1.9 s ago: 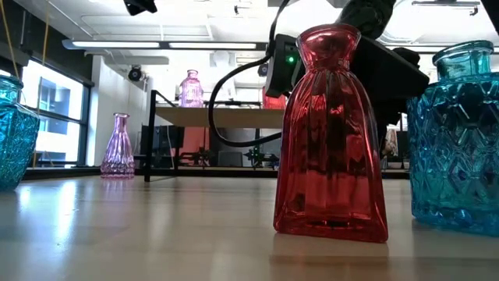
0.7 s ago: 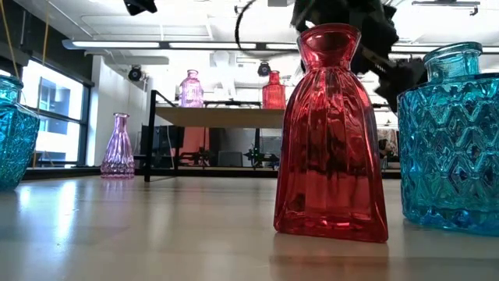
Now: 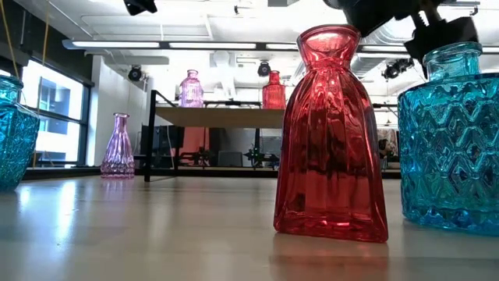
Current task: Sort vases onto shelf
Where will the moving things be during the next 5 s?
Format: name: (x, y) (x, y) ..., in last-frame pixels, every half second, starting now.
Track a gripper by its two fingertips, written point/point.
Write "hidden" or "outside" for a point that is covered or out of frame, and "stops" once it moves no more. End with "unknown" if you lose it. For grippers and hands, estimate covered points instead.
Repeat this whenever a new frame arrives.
teal patterned glass bottle: (455, 144) (455, 144) (455, 144) (455, 144) (455, 144) (455, 144) (455, 144) (458, 143) (455, 144) (437, 148) (420, 150)
robot's right gripper: (404, 20)/(432, 73) (436, 38)/(454, 92) (437, 26)/(444, 90) (444, 22)/(451, 66) (440, 26)/(443, 62) (436, 33)/(442, 67) (453, 39)/(460, 89) (460, 54)/(475, 100) (455, 73)/(466, 95) (428, 97)/(438, 111) (407, 87)/(416, 98)

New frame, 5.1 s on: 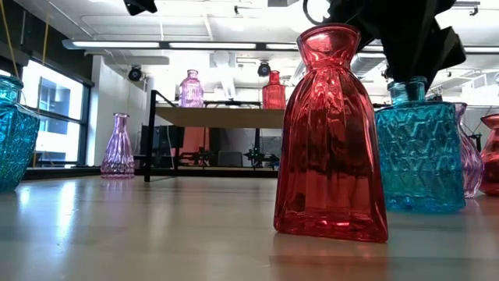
teal patterned glass bottle: (416, 150) (390, 140) (345, 109) (306, 81) (279, 65) (267, 151) (232, 166) (225, 167) (232, 167) (239, 168) (248, 168)
robot's right gripper: (403, 87)/(412, 98) (378, 77)/(388, 89) (344, 45)/(353, 56) (309, 34)/(316, 45) (277, 27)/(284, 36) (256, 44)/(262, 50) (265, 42)/(270, 48) (257, 71)/(263, 76) (213, 86)/(228, 100) (186, 89)/(208, 108) (238, 119)/(243, 131)

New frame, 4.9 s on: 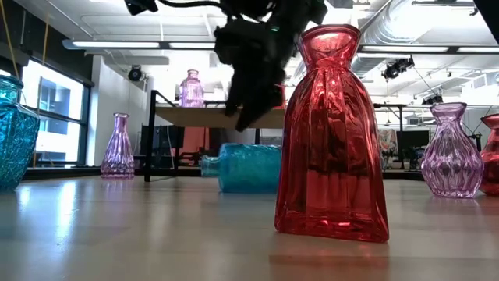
teal patterned glass bottle: (246, 168) (252, 168) (248, 168) (250, 168) (252, 168) (248, 163) (227, 123) (213, 75) (223, 61) (228, 69) (226, 81)
robot's right gripper: (229, 115)/(239, 129) (258, 141)/(250, 148) (253, 148)/(242, 147) (257, 168)/(243, 163) (262, 184)/(248, 176) (255, 181)/(251, 177) (215, 121)/(226, 126) (192, 70)/(214, 82) (208, 51)/(229, 62) (212, 61)/(232, 71) (208, 76)/(227, 85)

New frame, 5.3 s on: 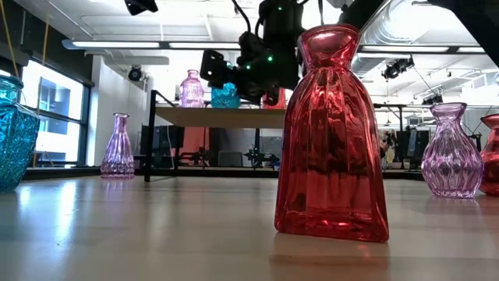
robot's right gripper: (212, 83)/(231, 92) (217, 90)/(236, 96) (218, 93)/(237, 101) (217, 95)/(236, 102) (216, 100)/(237, 107) (217, 95)/(239, 103) (218, 81)/(240, 88) (220, 57)/(242, 64) (213, 65)/(239, 72) (210, 79)/(233, 88) (211, 85)/(233, 93)

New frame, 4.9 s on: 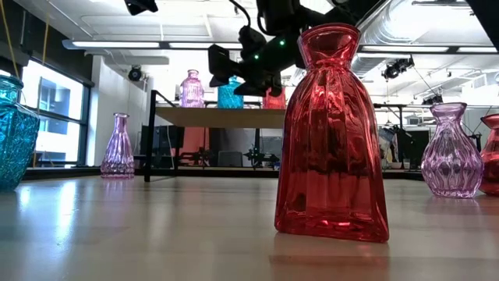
robot's right gripper: (211, 84)/(233, 92) (213, 87)/(234, 95) (215, 79)/(237, 87) (246, 82)/(271, 89) (275, 78)/(301, 87) (265, 78)/(287, 85) (266, 77)/(287, 83) (265, 78)/(285, 83) (261, 76)/(279, 84) (259, 75)/(277, 84) (260, 72)/(278, 80)

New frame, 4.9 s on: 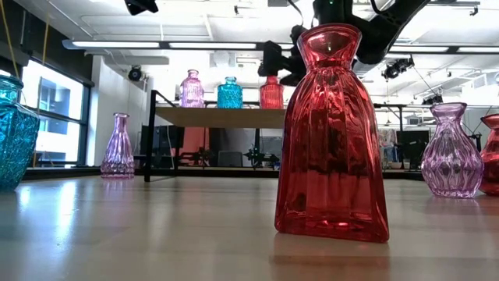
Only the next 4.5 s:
robot's right gripper: (260, 74)/(278, 82) (266, 52)/(285, 57) (270, 27)/(291, 36) (279, 7)/(301, 33) (315, 32)/(339, 82) outside outside outside outside outside

